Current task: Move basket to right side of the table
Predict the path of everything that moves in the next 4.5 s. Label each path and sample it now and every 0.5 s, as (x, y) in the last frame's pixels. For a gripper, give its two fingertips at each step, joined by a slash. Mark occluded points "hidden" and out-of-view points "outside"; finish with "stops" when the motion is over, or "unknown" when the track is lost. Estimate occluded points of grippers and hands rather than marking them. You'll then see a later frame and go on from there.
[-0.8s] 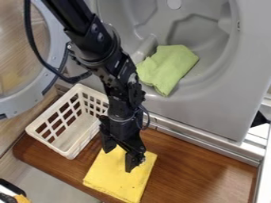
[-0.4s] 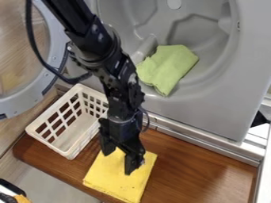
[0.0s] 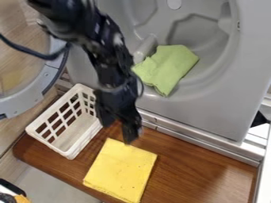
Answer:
white plastic basket: (71, 121) (71, 121) (70, 120) (70, 122) (77, 131) (138, 163) (166, 176) (170, 180) (171, 180) (173, 180)
black robot gripper: (105, 125)/(128, 142) (93, 123)/(117, 134) (89, 125)/(106, 135) (88, 127)/(98, 136) (99, 123)/(104, 128) (157, 159)/(162, 164) (185, 178)/(191, 183) (179, 173)/(200, 188) (191, 173)/(209, 189) (197, 174)/(212, 188)

